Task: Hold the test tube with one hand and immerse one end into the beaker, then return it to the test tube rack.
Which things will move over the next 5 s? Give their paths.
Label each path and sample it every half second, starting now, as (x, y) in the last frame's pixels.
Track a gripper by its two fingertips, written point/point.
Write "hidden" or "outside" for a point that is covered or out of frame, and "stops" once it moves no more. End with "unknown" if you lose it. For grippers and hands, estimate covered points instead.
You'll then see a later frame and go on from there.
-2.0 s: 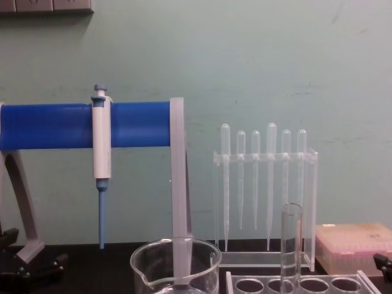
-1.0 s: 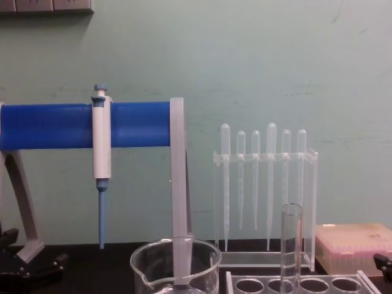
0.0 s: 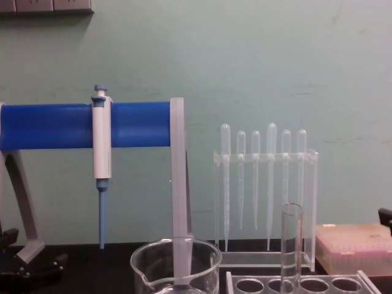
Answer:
glass test tube: (290, 282) (290, 282) (290, 282) (290, 282) (290, 282) (290, 282) (291, 282) (291, 281) (293, 263) (295, 217) (293, 180)
robot's right gripper: (385, 218)/outside outside outside (349, 288)/(346, 228) (301, 281)/(306, 228) (283, 273)/(292, 222) (284, 265)/(291, 228) (289, 252)/(291, 239) (293, 242)/(296, 231) (298, 185)/(301, 177) (292, 129)/(296, 123)

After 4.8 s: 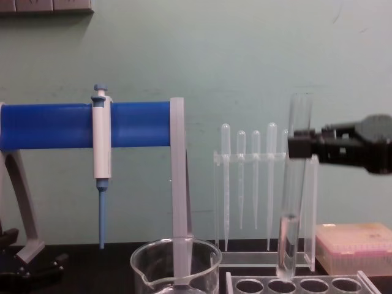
glass test tube: (293, 187) (291, 168) (290, 158) stops
robot's right gripper: (294, 150)/(298, 143) (291, 114)/(295, 109) (291, 116)/(295, 111) stops

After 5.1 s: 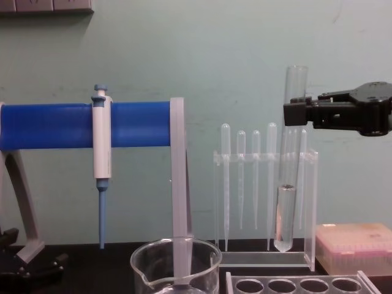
glass test tube: (290, 159) (290, 159) (290, 159) (290, 159) (290, 159) (290, 159) (275, 153) (235, 168) (190, 189) (182, 219) (184, 252)
robot's right gripper: (291, 117)/(295, 112) (291, 117)/(295, 112) (291, 117)/(295, 112) (291, 117)/(295, 112) (291, 117)/(295, 112) (291, 117)/(295, 112) (284, 115)/(289, 110) (207, 86)/(213, 82) (178, 133)/(185, 128) (175, 205)/(182, 198) (180, 218)/(187, 210)

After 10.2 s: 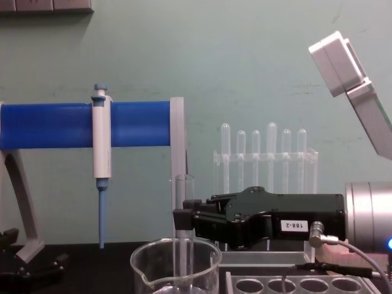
glass test tube: (184, 254) (184, 254) (184, 254) (184, 254) (184, 254) (184, 254) (184, 254) (184, 254) (186, 232) (190, 204) (234, 168)
robot's right gripper: (180, 220)/(187, 212) (180, 220)/(187, 212) (180, 220)/(187, 212) (180, 220)/(187, 212) (180, 220)/(187, 212) (180, 220)/(187, 212) (180, 220)/(187, 212) (180, 220)/(187, 212) (180, 220)/(187, 212) (187, 171)/(193, 165) (221, 94)/(226, 91)

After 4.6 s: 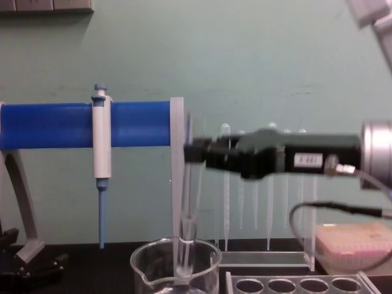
glass test tube: (190, 198) (245, 161) (288, 155) (312, 198) (303, 217) (300, 243) (298, 265) (298, 272) (298, 279) stops
robot's right gripper: (189, 158)/(196, 152) (231, 92)/(236, 88) (308, 111)/(312, 106) (317, 157)/(320, 150) (307, 180)/(310, 172) (302, 207)/(305, 198) (298, 232)/(302, 223) (297, 233)/(302, 222) (291, 239)/(304, 211) (313, 145)/(338, 123) (366, 179)/outside

